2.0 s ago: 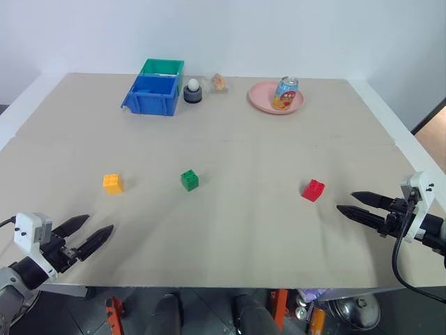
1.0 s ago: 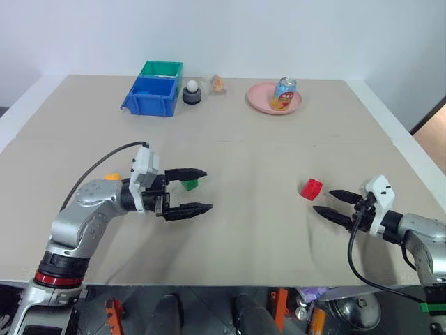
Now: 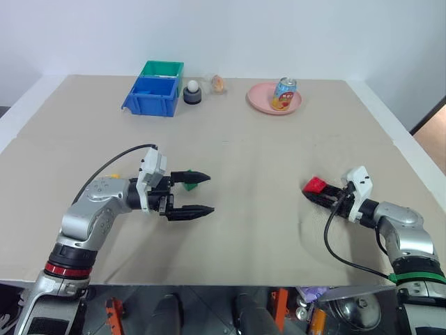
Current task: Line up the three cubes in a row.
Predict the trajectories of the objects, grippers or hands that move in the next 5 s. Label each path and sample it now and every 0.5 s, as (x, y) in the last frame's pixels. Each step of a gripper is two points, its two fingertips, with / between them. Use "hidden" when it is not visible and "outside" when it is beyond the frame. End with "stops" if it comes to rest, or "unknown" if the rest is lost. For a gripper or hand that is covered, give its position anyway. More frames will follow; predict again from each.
red cube: (314, 186) (298, 203) (277, 225) (275, 212) (273, 221) (273, 221) (277, 222) (270, 221) (270, 221) (272, 221) (273, 218)
left gripper: (210, 178)/(215, 209) (199, 183)/(203, 215) (186, 191)/(189, 224) (186, 192)/(187, 225) (184, 187)/(187, 219) (178, 184)/(182, 216) (178, 181)/(183, 212) (180, 181)/(188, 207) (168, 193)/(185, 202) (167, 193)/(186, 206) (172, 177)/(191, 191)
right gripper: (318, 184)/(302, 191) (301, 199)/(288, 210) (279, 216)/(270, 234) (276, 205)/(266, 223) (275, 211)/(266, 232) (266, 210)/(267, 238) (274, 211)/(277, 239) (320, 172)/(316, 198) (300, 133)/(293, 155) (286, 140)/(279, 162) (287, 141)/(279, 163)

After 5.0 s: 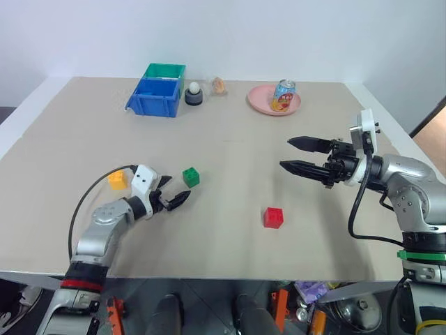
green cube: (191, 177) (194, 177) (191, 174) (208, 195) (215, 217) (231, 217) stops
left gripper: (172, 177)/(191, 191) (181, 170)/(199, 184) (185, 174)/(196, 181) (205, 191)/(211, 204) (212, 211)/(215, 226) (228, 210)/(231, 225) (229, 211)/(232, 227) (231, 210)/(233, 231) (219, 201)/(224, 228) (181, 183)/(198, 202) (139, 182)/(165, 188)
right gripper: (287, 141)/(279, 163) (287, 142)/(279, 164) (287, 140)/(279, 161) (285, 147)/(282, 174) (280, 179)/(284, 212) (282, 184)/(285, 216) (283, 181)/(284, 213) (283, 178)/(285, 210) (280, 172)/(280, 203) (268, 165)/(266, 196) (256, 161)/(255, 193)

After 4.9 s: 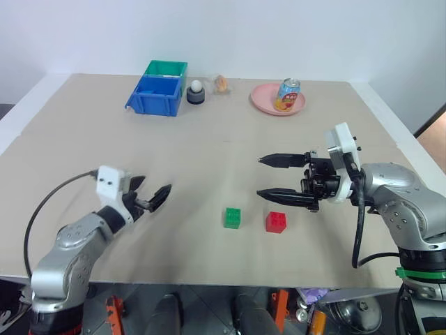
red cube: (276, 223) (273, 221) (273, 218) (275, 214) (276, 214) (274, 220) stops
yellow cube: hidden (114, 182) (117, 180) (119, 177) (131, 182) (160, 196) (182, 209) (182, 214) (183, 218) stops
left gripper: (146, 176)/(171, 185) (111, 206)/(141, 202) (104, 194)/(134, 190) (108, 181)/(130, 180) (125, 183)/(139, 185) (156, 194)/(169, 203) (179, 206)/(191, 221) (179, 208)/(190, 225) (180, 210)/(189, 229) (188, 202)/(191, 230) (197, 192)/(198, 225)
right gripper: (258, 161)/(256, 192) (249, 163)/(250, 195) (247, 162)/(248, 195) (248, 162)/(248, 194) (250, 161)/(249, 193) (252, 162)/(251, 193) (254, 162)/(253, 193) (256, 162)/(254, 194) stops

